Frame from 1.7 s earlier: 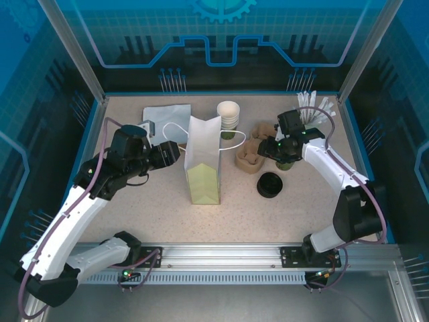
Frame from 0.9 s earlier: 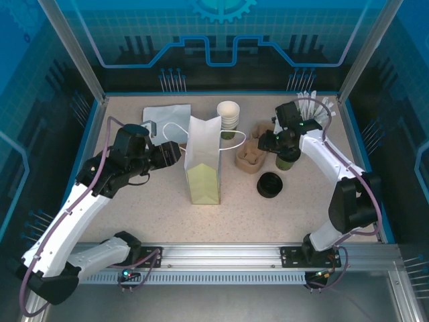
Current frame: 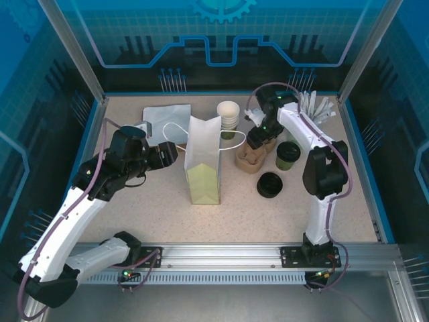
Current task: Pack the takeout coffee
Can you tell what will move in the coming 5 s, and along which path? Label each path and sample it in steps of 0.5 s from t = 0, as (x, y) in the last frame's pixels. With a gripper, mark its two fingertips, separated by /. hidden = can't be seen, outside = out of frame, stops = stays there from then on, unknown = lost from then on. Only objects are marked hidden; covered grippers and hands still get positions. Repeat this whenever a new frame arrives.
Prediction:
brown pulp cup carrier: (257, 144) (257, 144) (257, 144) (258, 143) (259, 141) (259, 135) (255, 118) (243, 111) (218, 120) (201, 130) (203, 139)
robot's left gripper: (154, 154)/(173, 149) (154, 154)/(173, 150) (154, 154)/(173, 150) (154, 154)/(173, 150) (154, 154)/(173, 150) (154, 154)/(173, 150) (150, 151)/(169, 146) (156, 155)/(174, 150) (168, 159)/(184, 153) (175, 161)/(189, 155) (177, 162)/(187, 157)
robot's right gripper: (254, 146)/(267, 137) (251, 150)/(263, 142) (253, 148)/(261, 142) (254, 147)/(262, 141) (255, 145)/(263, 139) (257, 139)/(265, 133) (261, 120)/(270, 114) (247, 103)/(253, 95) (213, 119)/(216, 113) (205, 127)/(208, 125) (208, 135)/(211, 133)

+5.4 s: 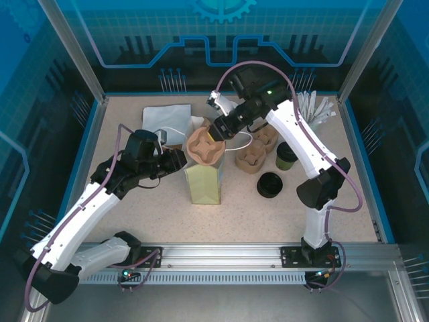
brown pulp cup carrier: (206, 143) (206, 141) (206, 139) (208, 145) (212, 153) (214, 157) (216, 161) (217, 164) (215, 169) (212, 173) (212, 172)
robot's left gripper: (179, 162)/(185, 159) (182, 160)/(184, 159) (182, 160)/(185, 159) (183, 159)/(184, 159) (187, 156)/(187, 156) (189, 156)/(190, 156) (187, 157)/(188, 157) stops
robot's right gripper: (210, 138)/(215, 135) (210, 136)/(215, 133) (210, 133)/(216, 131) (213, 138)/(218, 134) (212, 153)/(216, 147) (215, 158)/(219, 151) (216, 163)/(220, 156) (217, 170)/(221, 163) (217, 176)/(221, 168) (218, 179)/(222, 171) (217, 181)/(223, 169)

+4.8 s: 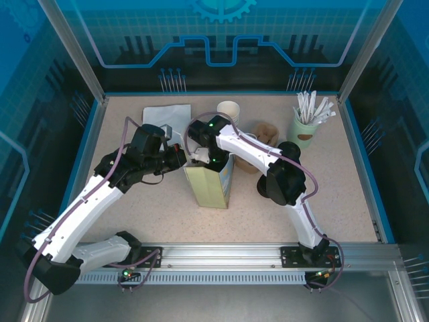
green and white paper bag: (210, 163) (210, 161) (210, 160) (210, 157) (212, 153) (224, 155) (223, 161) (222, 161) (220, 165) (217, 174) (217, 172)
brown pulp cup carrier: (212, 173) (210, 170) (210, 170) (207, 168) (206, 163) (219, 160) (219, 162) (218, 164) (219, 169) (220, 178) (219, 176)
robot's left gripper: (185, 157)/(185, 157) (187, 156)/(187, 156) (187, 157)/(187, 157) (188, 157)/(188, 157) (197, 153)/(197, 153) (200, 162)/(200, 162) (199, 164)/(199, 164) (197, 162)/(197, 162) (193, 170)/(193, 171) (190, 173)/(190, 173) (199, 168)/(199, 168)
robot's right gripper: (218, 181)/(223, 170) (212, 178)/(219, 163) (205, 161)/(216, 144) (217, 132)/(233, 121) (261, 115)/(281, 112) (294, 122)/(317, 124) (299, 130)/(322, 133) (286, 131)/(304, 132) (260, 140)/(276, 131) (250, 153)/(264, 139) (231, 160)/(239, 150)

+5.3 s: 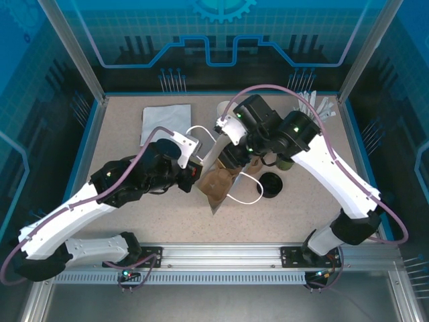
green and white paper bag: (219, 170) (211, 164) (208, 166) (202, 170) (195, 172) (188, 174) (186, 174) (188, 173) (201, 170) (217, 171) (217, 168)
brown pulp cup carrier: (219, 176) (209, 172) (205, 176) (200, 180) (194, 181) (191, 183) (190, 182) (193, 181) (202, 179) (212, 179) (215, 176)
robot's left gripper: (201, 167)/(201, 167) (192, 164)/(193, 164) (186, 169)/(186, 169) (184, 167)/(184, 167) (182, 169)/(183, 169) (179, 172)/(179, 172) (177, 173)/(177, 173) (182, 173)/(182, 172) (187, 173)/(187, 173) (201, 170)/(201, 170) (200, 165)/(200, 165)
robot's right gripper: (222, 160)/(228, 154) (213, 156)/(218, 150) (202, 160)/(205, 157) (203, 165)/(204, 164) (202, 171)/(203, 170) (197, 171)/(198, 170) (186, 164)/(188, 163) (184, 167)/(186, 166) (206, 164)/(208, 163) (220, 169)/(222, 167) (213, 160)/(214, 158)

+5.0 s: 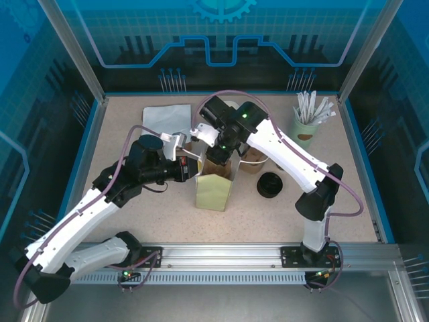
green and white paper bag: (217, 168) (215, 167) (213, 167) (213, 166) (212, 165) stops
robot's left gripper: (200, 165)/(200, 165) (197, 165)/(197, 165) (195, 163)/(196, 163) (198, 164)/(199, 164) (196, 162)/(196, 162) (191, 160)/(191, 160) stops
robot's right gripper: (213, 160)/(214, 158) (217, 165)/(218, 163) (223, 167)/(224, 165) (224, 169)/(225, 167) (223, 168)/(224, 166) (222, 169)/(223, 167) (219, 169)/(220, 166) (216, 165)/(216, 161) (214, 167)/(215, 164) (221, 166)/(222, 164) (222, 168)/(223, 165)

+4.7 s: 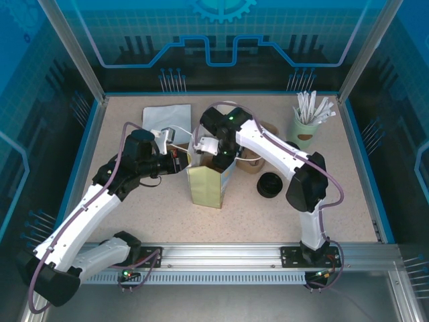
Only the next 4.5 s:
robot's right gripper: (222, 167)/(223, 165) (223, 168)/(224, 166) (218, 167)/(219, 165) (220, 170)/(221, 168) (220, 173)/(221, 170) (221, 174)/(222, 172) (218, 168)/(219, 166) (217, 169)/(218, 167) (217, 162)/(218, 160) (215, 154)/(217, 152)

